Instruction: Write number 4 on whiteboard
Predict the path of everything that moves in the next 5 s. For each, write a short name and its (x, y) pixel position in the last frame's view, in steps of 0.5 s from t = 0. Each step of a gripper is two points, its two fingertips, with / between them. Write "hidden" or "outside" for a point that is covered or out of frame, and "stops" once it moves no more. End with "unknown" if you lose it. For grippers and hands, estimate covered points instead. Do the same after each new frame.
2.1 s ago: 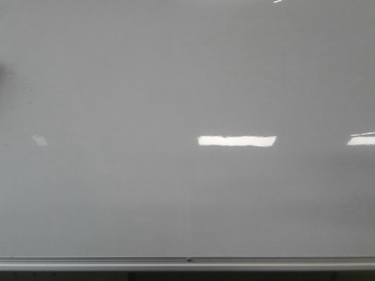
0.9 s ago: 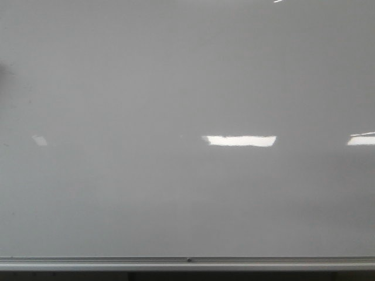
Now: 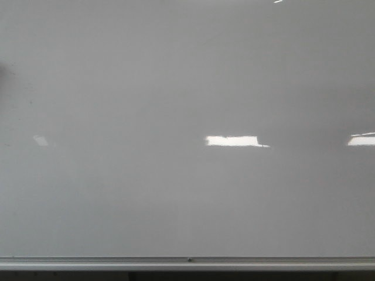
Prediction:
black and white whiteboard marker: hidden hidden hidden hidden hidden hidden hidden hidden (33, 74) (85, 108) (96, 116)
robot's left gripper: outside outside outside outside outside outside outside outside (25, 123)/(29, 128) (29, 183)/(20, 190) (30, 182)/(20, 190)
robot's right gripper: outside outside outside outside outside outside outside outside outside outside outside/(331, 34)

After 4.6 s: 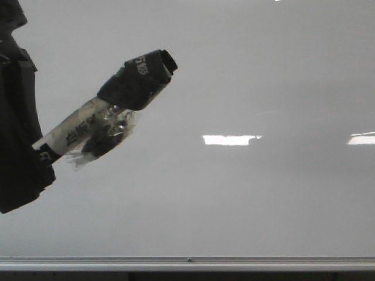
black and white whiteboard marker: (97, 116) (96, 116) (96, 115) (97, 114) (125, 115) (273, 116) (351, 31) (331, 10) (316, 31) (301, 66) (305, 59)
robot's left gripper: (29, 183)/(20, 191) (31, 182)/(21, 189) (31, 182)/(22, 189) (32, 182)/(22, 189) (50, 170)/(33, 184) (88, 141)/(66, 169) (80, 152)/(79, 153) stops
robot's right gripper: outside outside/(289, 28) (133, 58)/(160, 84) (122, 102)/(132, 107) (133, 96)/(143, 102) (317, 105)/(321, 107) outside outside (333, 17)/(344, 20) (317, 56)/(327, 59) (336, 60)/(347, 63)

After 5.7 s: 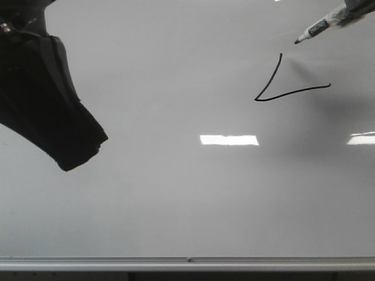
black and white whiteboard marker: (333, 19) (335, 39) (339, 85) (294, 72) (201, 57) (169, 49) (134, 44) (95, 40) hidden hidden hidden
robot's left gripper: (81, 151)/(81, 151) (81, 151)/(81, 151) (81, 151)/(81, 151) (100, 134)/(98, 139) (138, 86)/(139, 109) (151, 80)/(154, 87) (150, 86)/(151, 90) (58, 63)/(62, 65) outside outside outside
robot's right gripper: (353, 4)/(364, 7) (345, 21)/(356, 24) (364, 90)/outside (336, 49)/(344, 52) (214, 30)/(221, 36) (203, 19)/(211, 26) (192, 5)/(205, 17) outside outside outside outside

